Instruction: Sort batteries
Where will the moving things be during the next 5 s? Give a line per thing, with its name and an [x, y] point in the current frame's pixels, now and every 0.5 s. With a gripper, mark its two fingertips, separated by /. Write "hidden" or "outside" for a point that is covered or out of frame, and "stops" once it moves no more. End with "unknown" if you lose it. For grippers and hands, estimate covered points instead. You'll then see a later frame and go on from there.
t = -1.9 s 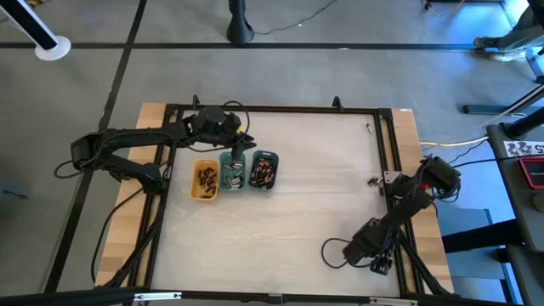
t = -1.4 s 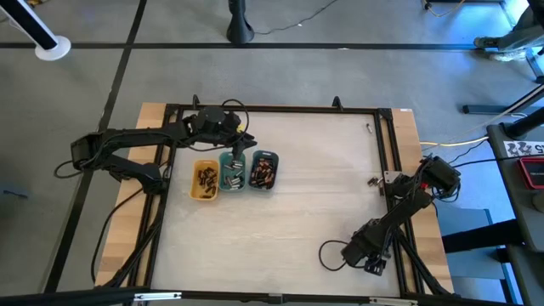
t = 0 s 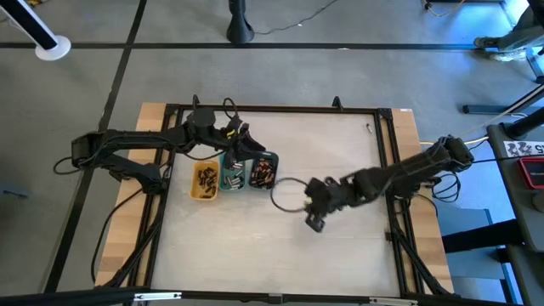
silver and black battery: hidden [278, 180] [272, 157] [270, 154] [270, 154] [270, 154] [270, 154] [269, 154] [272, 148] hidden hidden
robot's left gripper: [265, 150]/[263, 155] [266, 151]/[262, 157] [273, 142]/[269, 146] [276, 144]/[275, 147] [276, 146]/[276, 150] [276, 146]/[276, 150] [276, 145]/[276, 148] [276, 146]/[276, 147] [274, 143]/[274, 144] [248, 154]/[249, 156] [261, 157]/[262, 157]
robot's right gripper: [307, 211]/[308, 210] [273, 184]/[273, 182] [271, 164]/[270, 162] [271, 157]/[271, 155] [271, 157]/[271, 156] [269, 156]/[270, 154] [269, 156]/[270, 154] [269, 155]/[270, 153] [272, 152]/[274, 146] [283, 147]/[287, 140] [285, 146]/[289, 139]

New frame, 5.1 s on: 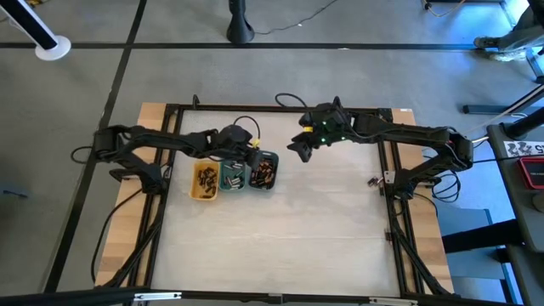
silver and black battery: [388, 235] [388, 235] [388, 235] [388, 235] [388, 235] [388, 235] hidden hidden hidden hidden [336, 231]
robot's left gripper: [262, 159]/[263, 160] [263, 157]/[268, 159] [247, 131]/[252, 135] [246, 134]/[251, 137] [245, 130]/[249, 133] [245, 130]/[249, 133] [245, 130]/[249, 133] [245, 130]/[249, 133] [245, 130]/[249, 134] [246, 130]/[250, 134] [254, 144]/[255, 149]
robot's right gripper: [287, 147]/[292, 141] [291, 150]/[296, 143] [346, 176]/[351, 168] [370, 216]/[375, 207] [381, 235]/[386, 224] [382, 243]/[388, 224] [393, 247]/[392, 227] [391, 244]/[391, 227] [387, 240]/[386, 231] [360, 228]/[361, 218] [319, 197]/[324, 187]

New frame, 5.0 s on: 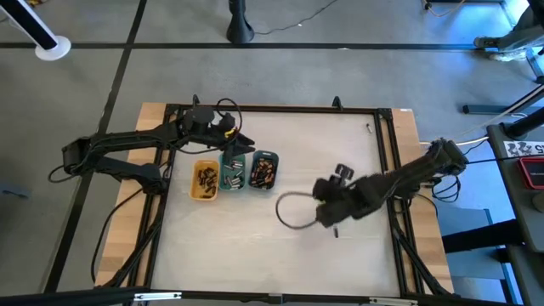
silver and black battery: [336, 231] [315, 232] [294, 234] [273, 235] [253, 236] [234, 237] [215, 238] [196, 239] [179, 241] [172, 241] [164, 241]
robot's left gripper: [254, 144]/[255, 149] [260, 153]/[257, 162] [253, 173]/[251, 179] [251, 180]/[250, 188] [231, 166]/[233, 173] [236, 164]/[235, 175] [244, 159]/[242, 177] [250, 159]/[248, 176] [249, 165]/[249, 170] [245, 158]/[245, 160] [212, 165]/[212, 167]
robot's right gripper: [319, 197]/[324, 187] [282, 178]/[285, 168] [280, 196]/[280, 187] [280, 187]/[279, 178] [254, 179]/[253, 172] [245, 172]/[242, 168] [244, 170]/[241, 166] [244, 170]/[241, 167] [244, 170]/[241, 167] [248, 155]/[244, 152] [253, 150]/[249, 148]

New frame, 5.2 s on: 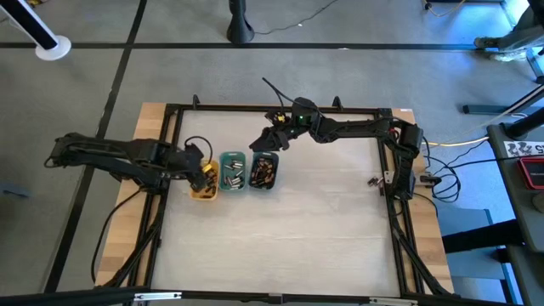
robot's left gripper: [201, 170]/[202, 171] [202, 173]/[204, 174] [205, 169]/[212, 175] [211, 175]/[214, 183] [183, 216]/[183, 225] [173, 235]/[172, 248] [166, 236]/[167, 253] [156, 242]/[156, 259] [161, 249]/[162, 265] [168, 247]/[167, 264] [171, 221]/[167, 237]
robot's right gripper: [253, 150]/[249, 147] [258, 155]/[252, 152] [265, 158]/[257, 154] [263, 157]/[256, 153] [262, 175]/[255, 170] [262, 177]/[257, 171] [263, 179]/[259, 172] [262, 177]/[259, 171] [264, 179]/[264, 175] [267, 181]/[267, 178] [262, 189]/[263, 184]

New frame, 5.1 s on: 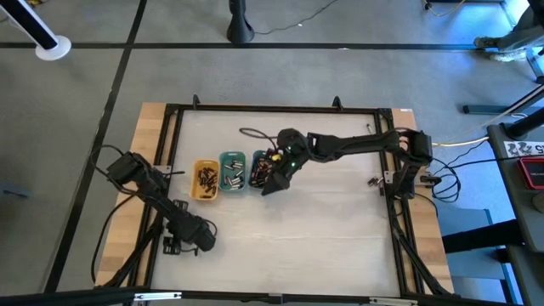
robot's left gripper: [169, 219]/[166, 235] [165, 218]/[162, 234] [162, 220]/[159, 236] [163, 224]/[162, 234] [195, 231]/[199, 241] [200, 193]/[210, 196] [203, 176]/[212, 181] [208, 169]/[217, 178] [233, 133]/[243, 135] [237, 115]/[246, 119] [237, 118]/[245, 126]
robot's right gripper: [261, 194]/[263, 188] [263, 212]/[264, 204] [268, 226]/[267, 218] [275, 247]/[274, 233] [315, 301]/[310, 280] outside/[329, 288] [314, 231]/[318, 214] [321, 162]/[330, 152] [338, 118]/[351, 111] [343, 128]/[356, 121] [349, 127]/[363, 122]

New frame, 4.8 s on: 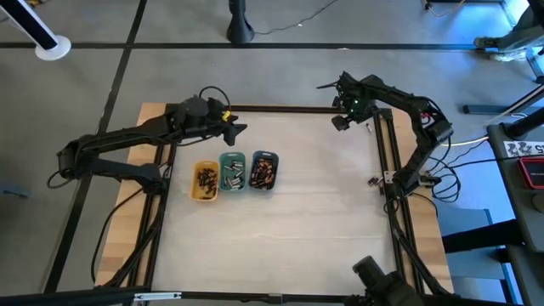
dark battery: [371, 181] [371, 181] [371, 181] [371, 181] [371, 181] [371, 181] [371, 181] [367, 179] [347, 167] [298, 150] [280, 129]
robot's left gripper: [237, 117]/[246, 124] [236, 117]/[245, 122] [236, 117]/[245, 120] [234, 113]/[243, 117] [233, 105]/[241, 109] [233, 106]/[242, 110] [233, 107]/[242, 110] [234, 107]/[242, 110] [234, 107]/[242, 111] [231, 120]/[239, 126] [251, 112]/[254, 129]
robot's right gripper: [344, 129]/[357, 123] [353, 121]/[367, 117] [357, 145]/[367, 140] [368, 176]/[377, 168] [366, 183]/[374, 174] [369, 186]/[379, 177] [366, 186]/[376, 178] [367, 184]/[374, 178] [353, 172]/[360, 166] [297, 152]/[300, 147] [280, 131]/[279, 130]

